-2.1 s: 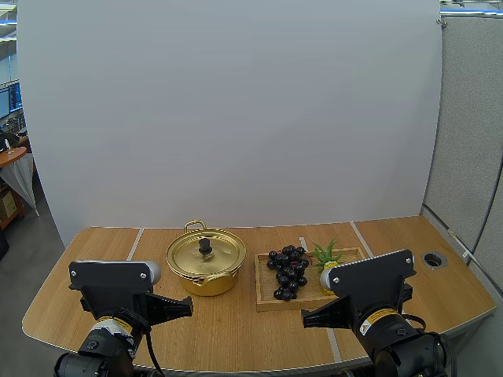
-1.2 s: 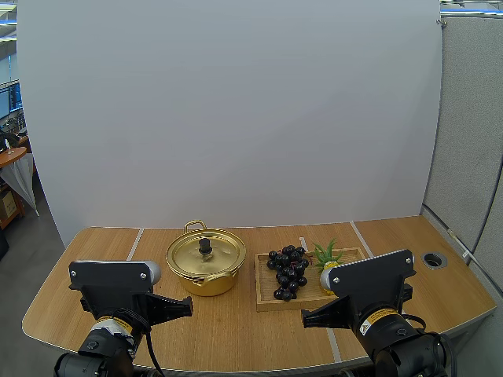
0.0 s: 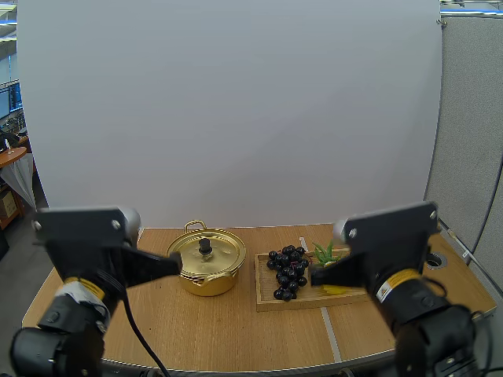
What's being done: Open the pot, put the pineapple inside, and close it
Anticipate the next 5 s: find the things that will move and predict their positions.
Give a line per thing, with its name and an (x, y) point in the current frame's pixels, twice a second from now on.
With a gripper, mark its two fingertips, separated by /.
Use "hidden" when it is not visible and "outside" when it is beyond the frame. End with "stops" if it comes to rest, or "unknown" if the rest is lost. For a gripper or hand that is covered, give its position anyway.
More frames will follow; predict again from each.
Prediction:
gold pot lid with black knob: (206, 252) (206, 252) (206, 252) (206, 252) (206, 252) (206, 252) (206, 252) (206, 252) (206, 252) (206, 244) (197, 174)
left gripper: (82, 240)/(132, 240) (65, 222)/(125, 222) (62, 211)/(125, 211) (110, 226)/(157, 225) (146, 246)/(185, 243) (167, 246)/(199, 241) (187, 245)/(213, 239) (199, 247)/(221, 242) (200, 249)/(214, 247) (202, 241)/(211, 239) (193, 173)/(202, 170)
right gripper: (354, 245)/(407, 238) (374, 218)/(435, 212) (382, 203)/(446, 197) (349, 229)/(398, 224) (334, 246)/(382, 241) stops

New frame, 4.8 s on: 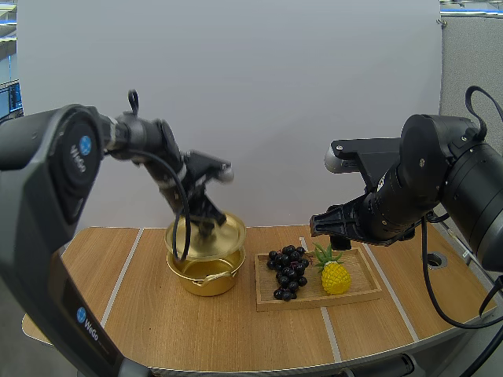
gold pot lid with black knob: (205, 236) (184, 82) (160, 2) stops
yellow toy pineapple: (334, 273) (334, 273) (334, 273) (334, 273) (334, 273) (334, 273) (334, 273) (334, 273) (334, 263) (336, 214) (291, 179)
left gripper: (202, 233)/(211, 231) (178, 82)/(189, 78) outside outside outside outside outside outside outside outside outside
right gripper: (333, 246)/(381, 241) (333, 246)/(381, 241) (333, 246)/(381, 241) (326, 248)/(370, 244) (318, 251)/(359, 247) (317, 263)/(356, 258) (317, 274)/(353, 269) (316, 284)/(351, 278) (319, 278)/(350, 271) (321, 229)/(354, 223) (273, 196)/(312, 187)

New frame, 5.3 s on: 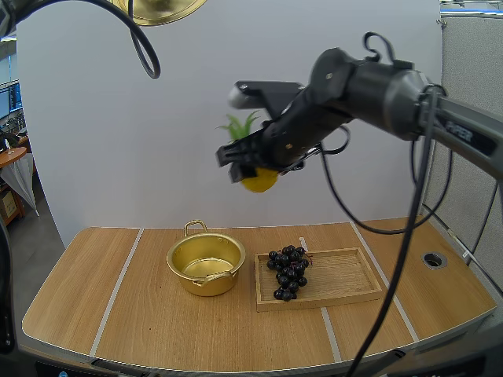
yellow toy pineapple: (254, 160) (228, 202) (213, 225) (209, 246) (211, 258) (211, 264) stops
right gripper: (234, 179)/(276, 169) (212, 220)/(249, 209) (199, 240)/(233, 229) (199, 265)/(229, 253) (201, 275)/(230, 262) (201, 277)/(232, 263) (195, 251)/(231, 238) (230, 214)/(243, 184) (292, 181)/(267, 122) (322, 224)/(327, 197) (336, 243)/(353, 229)

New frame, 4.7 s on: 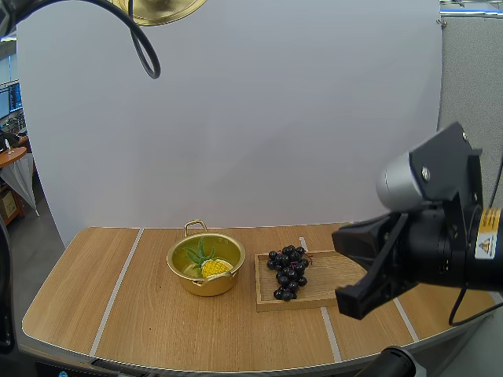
gold pot lid with black knob: (157, 0) (157, 0) (158, 1) (170, 88) (182, 174) (198, 221) (205, 239) (205, 246) (206, 249) stops
left gripper: outside outside outside outside (177, 170)/(187, 167) (193, 218)/(203, 215) (200, 236)/(209, 233) (201, 243)/(210, 240) (202, 246)/(211, 243) stops

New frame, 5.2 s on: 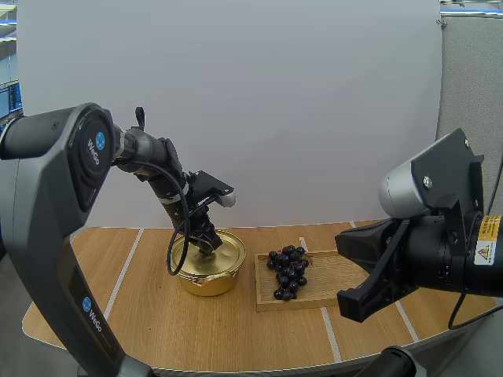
left gripper: (202, 251)/(211, 247) (193, 251)/(215, 256) (182, 196)/(203, 196) (152, 101)/(179, 86) outside outside outside (82, 231)/(132, 234) (92, 253)/(140, 256) (105, 284)/(150, 286) (106, 287)/(150, 288)
right gripper: (337, 243)/(354, 230) (337, 243)/(354, 230) (337, 243)/(354, 230) (337, 243)/(354, 230) (328, 249)/(346, 235) (330, 245)/(355, 235) (341, 233)/(377, 230) (351, 222)/(398, 226) (350, 244)/(399, 248) (343, 280)/(389, 282) (343, 286)/(389, 287)

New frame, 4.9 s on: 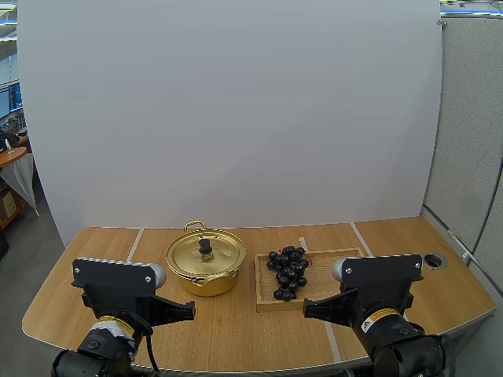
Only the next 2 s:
right gripper: (343, 286)/(389, 287) (343, 286)/(389, 287) (331, 290)/(377, 287) stops

